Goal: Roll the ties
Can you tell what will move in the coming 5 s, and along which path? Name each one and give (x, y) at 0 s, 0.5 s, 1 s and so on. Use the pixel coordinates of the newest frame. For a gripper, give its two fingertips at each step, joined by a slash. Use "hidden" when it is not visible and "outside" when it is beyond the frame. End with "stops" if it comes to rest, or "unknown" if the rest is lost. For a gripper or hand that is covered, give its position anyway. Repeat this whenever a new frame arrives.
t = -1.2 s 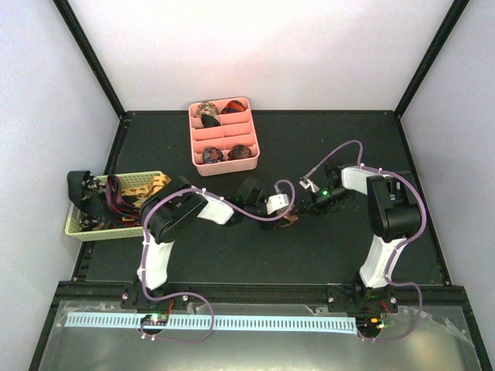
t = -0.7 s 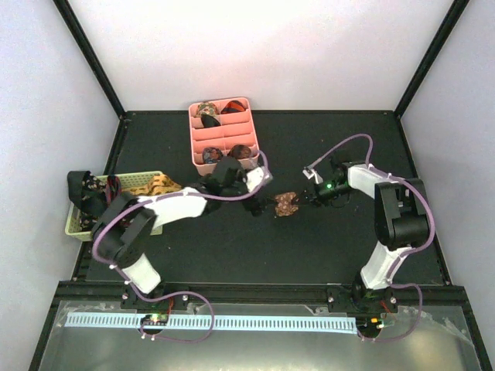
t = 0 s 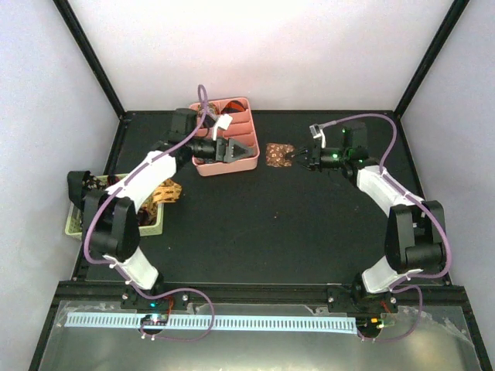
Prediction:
brown floral rolled tie: (279, 155) (271, 161) (267, 163) (267, 164) (267, 167) (256, 159) (217, 134) (205, 129) (204, 139) (208, 145) (210, 149)
left gripper: (254, 150)/(254, 153) (267, 155)/(267, 160) (273, 157)/(271, 161) (275, 160)/(275, 164) (275, 164)/(275, 168) (263, 155)/(262, 160) (225, 126)/(226, 136) (213, 121)/(213, 131) (212, 137)/(208, 144) (215, 144)/(210, 150) (217, 148)/(210, 155)
right gripper: (285, 155)/(285, 158) (277, 160)/(278, 163) (274, 162)/(276, 167) (275, 163)/(276, 168) (275, 164)/(276, 170) (277, 162)/(277, 172) (279, 162)/(279, 169) (280, 165)/(281, 171) (281, 166)/(282, 172) stops

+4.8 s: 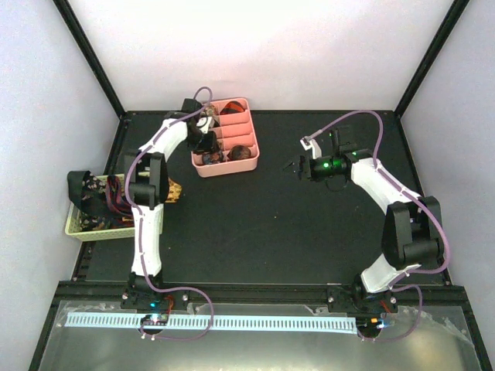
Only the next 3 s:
brown floral rolled tie: (211, 146) (207, 154) (203, 163) (202, 168) stops
pink divided organizer tray: (224, 137) (220, 146) (216, 155) stops
left gripper: (218, 145)/(212, 152) (216, 154)/(205, 160) (213, 163)/(198, 168) (213, 166)/(191, 170) (212, 159)/(187, 162) (206, 132)/(193, 133) (221, 139)/(212, 146)
right gripper: (282, 166)/(285, 171) (282, 166)/(285, 171) (282, 167)/(285, 171) (282, 167)/(285, 172) (282, 165)/(285, 170) (305, 134)/(308, 140) (341, 146)/(343, 152)

